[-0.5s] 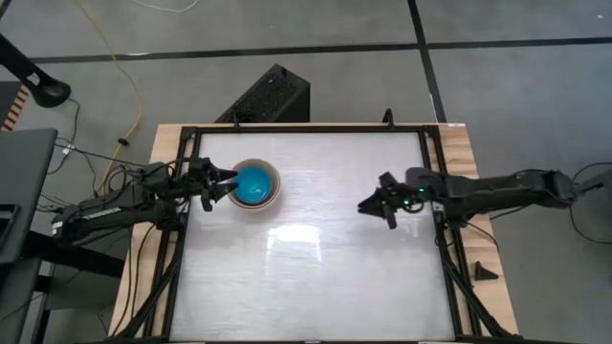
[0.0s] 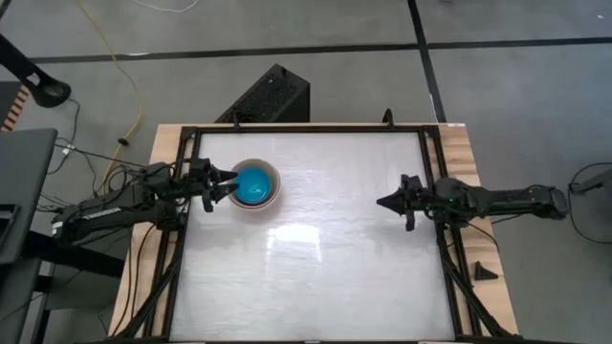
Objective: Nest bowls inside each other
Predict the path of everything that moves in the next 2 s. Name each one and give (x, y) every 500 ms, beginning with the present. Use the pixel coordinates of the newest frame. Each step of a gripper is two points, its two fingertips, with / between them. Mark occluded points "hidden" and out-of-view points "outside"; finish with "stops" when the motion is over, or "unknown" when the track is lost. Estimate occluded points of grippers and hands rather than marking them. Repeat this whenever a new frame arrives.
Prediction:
robot's left gripper: (238, 175)/(239, 185) (239, 186)/(239, 189) (238, 194)/(238, 194) stops

